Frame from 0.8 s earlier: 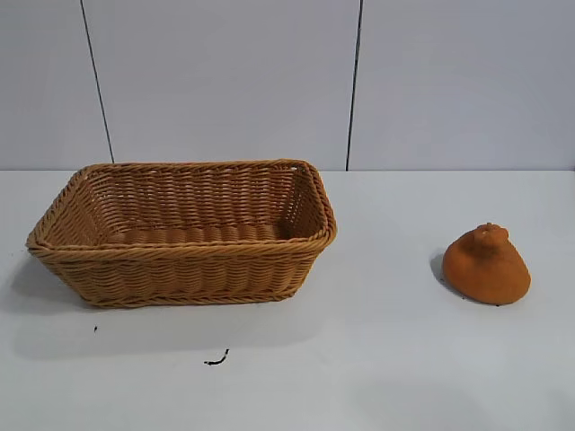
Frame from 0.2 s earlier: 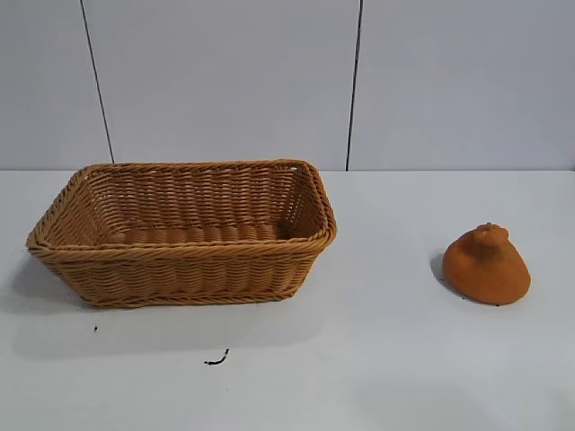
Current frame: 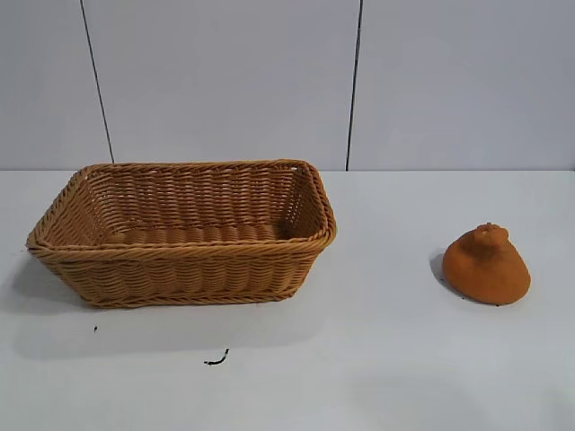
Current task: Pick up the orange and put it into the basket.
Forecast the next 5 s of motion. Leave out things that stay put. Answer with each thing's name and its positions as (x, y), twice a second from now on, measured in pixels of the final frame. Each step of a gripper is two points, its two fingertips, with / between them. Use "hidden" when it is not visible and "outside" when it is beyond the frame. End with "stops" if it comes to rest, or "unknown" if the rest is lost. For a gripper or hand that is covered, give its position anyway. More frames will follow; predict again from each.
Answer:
knobbly orange: (486, 265) (486, 265) (486, 265) (486, 265) (486, 265) (487, 257) (483, 149) (436, 91) (311, 121) (224, 164) (225, 220)
black gripper: outside outside (541, 89)/(573, 101) (480, 189)/(555, 201) (452, 258)/(536, 266) (481, 269)/(513, 258) (477, 160)/(511, 147) (431, 101)/(465, 88) (309, 134)/(339, 120) (224, 177)/(250, 163) (212, 218)/(267, 206)

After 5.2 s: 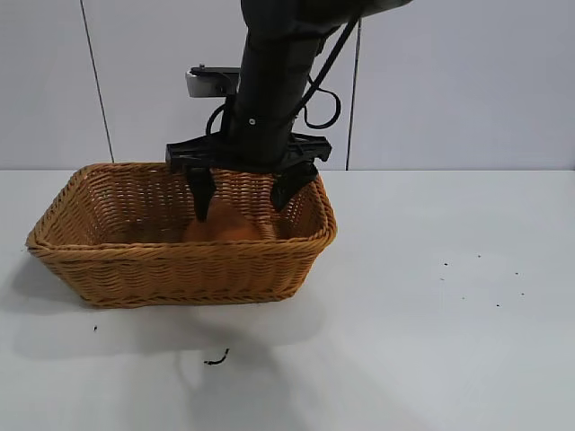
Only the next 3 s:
black gripper: (201, 221)/(278, 210) (252, 142)/(329, 136) (393, 114)/(468, 114) (464, 117)/(541, 124) (559, 166)/(573, 178) outside outside

